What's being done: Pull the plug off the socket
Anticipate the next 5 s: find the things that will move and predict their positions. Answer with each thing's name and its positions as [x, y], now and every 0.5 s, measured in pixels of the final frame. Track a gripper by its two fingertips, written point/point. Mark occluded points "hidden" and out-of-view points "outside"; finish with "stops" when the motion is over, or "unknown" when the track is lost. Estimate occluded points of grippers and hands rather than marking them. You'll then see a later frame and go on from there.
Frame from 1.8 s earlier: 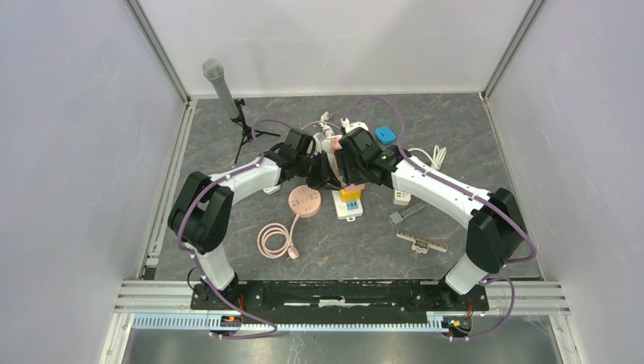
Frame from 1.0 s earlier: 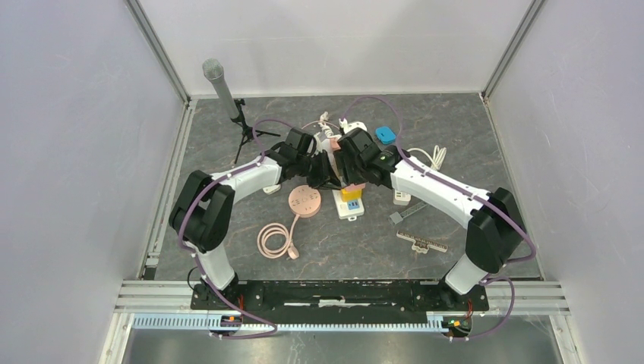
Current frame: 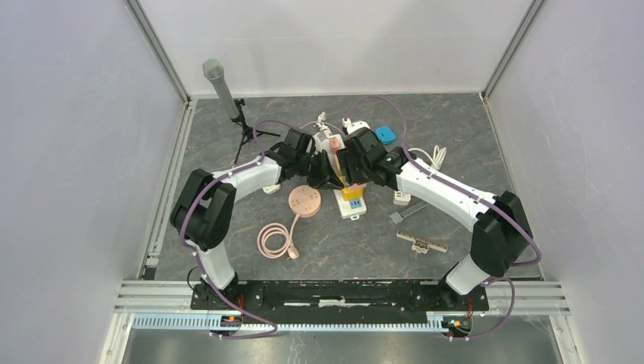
pink cube plug: [353, 176] [356, 176] [354, 167] [362, 130] [406, 126] [403, 123] [408, 120] [409, 130] hidden [421, 131] [421, 131]
robot's left gripper: [341, 188]/[342, 188] [342, 187]/[342, 187] [341, 188]/[342, 188] [341, 187]/[342, 187] [322, 177]/[337, 174] [292, 160]/[318, 157] [287, 167]/[313, 164] [286, 164]/[312, 159] [282, 162]/[308, 157] [283, 168]/[308, 162] [291, 176]/[316, 169]
robot's right gripper: [345, 178]/[363, 172] [348, 174]/[366, 171] [339, 166]/[357, 160] [355, 131]/[374, 128] [403, 126]/[421, 130] [399, 115]/[412, 121] [402, 118]/[414, 124] [407, 119]/[427, 126] [408, 112]/[432, 116] [354, 168]/[379, 161] [345, 194]/[368, 187]

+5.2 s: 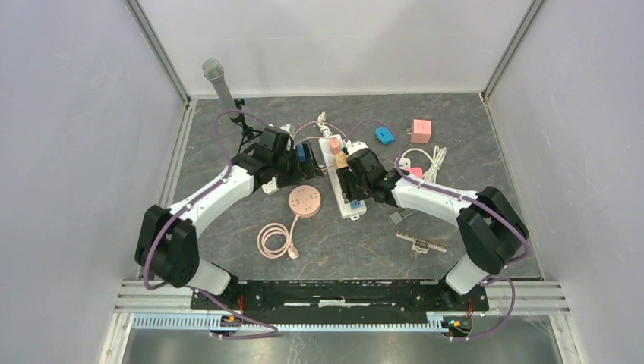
yellow cube plug: [352, 186] [355, 189] [353, 187] [351, 184] [353, 184] [353, 183] hidden [404, 140] [431, 136] [451, 130] [449, 132]
robot's left gripper: [300, 181]/[322, 174] [320, 179]/[334, 172] [332, 190]/[340, 187] [336, 191]/[339, 190] [336, 192]/[339, 191] [336, 192]/[339, 191] [336, 192]/[339, 191] [332, 193]/[342, 191] [328, 185]/[350, 180] [327, 180]/[349, 177] [324, 181]/[347, 180]
robot's right gripper: [345, 194]/[362, 188] [348, 197]/[365, 191] [344, 192]/[361, 187] [341, 188]/[360, 182] [343, 186]/[360, 181] [342, 186]/[359, 181] [338, 173]/[355, 168] [377, 152]/[395, 151] [444, 133]/[461, 140] [446, 127]/[459, 134] [440, 129]/[452, 137]

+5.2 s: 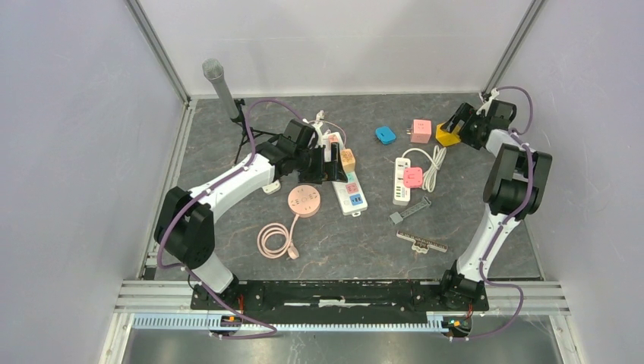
long white power strip with coloured sockets: [343, 174] [343, 174] [343, 174] [346, 179] [352, 187] [356, 192] stops
tan cube plug: [344, 160] [344, 160] [344, 160] [348, 165] [354, 174] [359, 180] stops
small pink charger with thin cable: [334, 142] [334, 142] [334, 142] [338, 146] [344, 154] [348, 158] stops
robot's left gripper: [323, 182]/[346, 180] [319, 184]/[342, 182] [305, 181]/[328, 177] [297, 185]/[321, 180] [304, 187]/[327, 181] [322, 191]/[340, 186] [332, 195]/[345, 192] [337, 193]/[348, 191] [340, 192]/[348, 191] stops
robot's right gripper: [443, 128]/[462, 139] [455, 111]/[480, 119] [373, 144]/[397, 141] [335, 163]/[359, 155] [343, 170]/[358, 165] [351, 184]/[372, 178] [349, 177]/[365, 172] stops

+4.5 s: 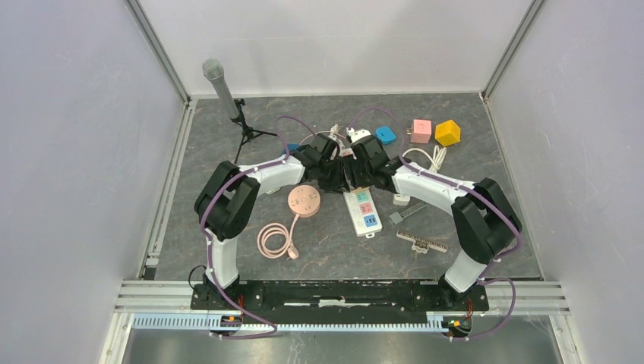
tan cube plug: [359, 181] [361, 180] [362, 169] [370, 166] [385, 154] [381, 152] [385, 153] [388, 153] hidden [389, 150] [389, 150]
robot's left gripper: [343, 192]/[348, 191] [344, 192]/[348, 191] [344, 192]/[348, 191] [339, 191]/[344, 191] [324, 188]/[340, 187] [326, 183]/[347, 184] [328, 180]/[349, 181] [328, 182]/[348, 184] [318, 178]/[340, 179] [304, 168]/[328, 165] [299, 150]/[321, 142]
robot's right gripper: [350, 182]/[366, 176] [351, 181]/[367, 176] [348, 172]/[364, 167] [362, 164]/[379, 160] [377, 149]/[394, 148] [372, 151]/[387, 150] [370, 146]/[391, 146] [372, 142]/[395, 139] [347, 165]/[366, 157] [340, 160]/[353, 155] [345, 159]/[350, 157]

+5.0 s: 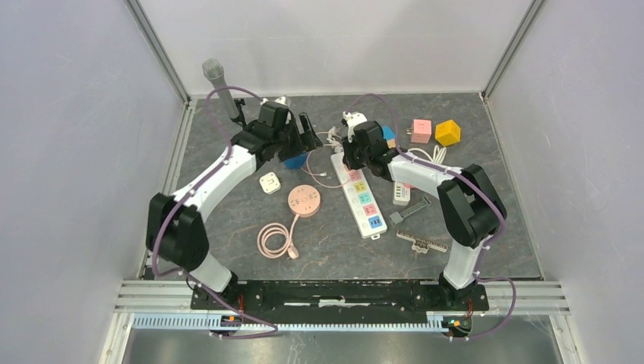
robot's left gripper: [300, 153]/[321, 144] [311, 162]/[324, 155] [322, 169]/[334, 162] [332, 176]/[341, 171] [336, 176]/[341, 173] [338, 179]/[342, 177] [338, 179]/[342, 178] [338, 179]/[342, 178] [332, 175]/[348, 167] [338, 173]/[355, 164] [339, 175]/[356, 167]
robot's right gripper: [346, 160]/[350, 158] [344, 169]/[358, 163] [345, 169]/[352, 167] [346, 169]/[353, 167] [346, 169]/[353, 167] [349, 173]/[356, 171] [349, 173]/[356, 171] [349, 162]/[356, 159] [353, 156]/[360, 154] [353, 147]/[359, 146] [348, 144]/[359, 144]

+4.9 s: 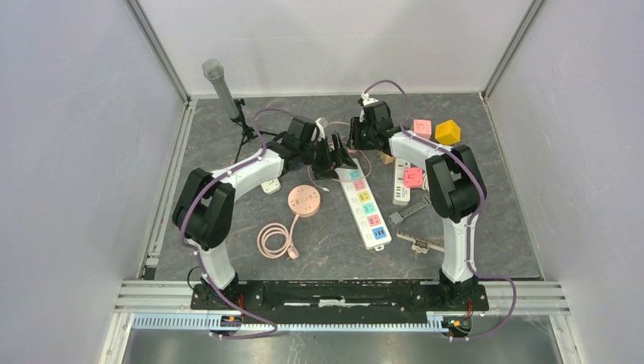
robot's left gripper: [339, 175]/[356, 167] [332, 170]/[351, 163] [321, 165]/[341, 158] [321, 164]/[340, 158] [326, 173]/[345, 166] [332, 174]/[351, 168] [313, 166]/[337, 160] [307, 164]/[332, 158] [318, 167]/[340, 162] [355, 177]/[374, 174] [371, 181]/[388, 178]
robot's right gripper: [349, 144]/[357, 144] [350, 140]/[370, 139] [378, 157]/[385, 156] [387, 205]/[389, 204] [374, 204]/[376, 203] [401, 176]/[423, 178] [401, 177]/[421, 184] [398, 176]/[416, 185] [400, 176]/[410, 182] [409, 170]/[411, 171] [407, 171]/[411, 171]

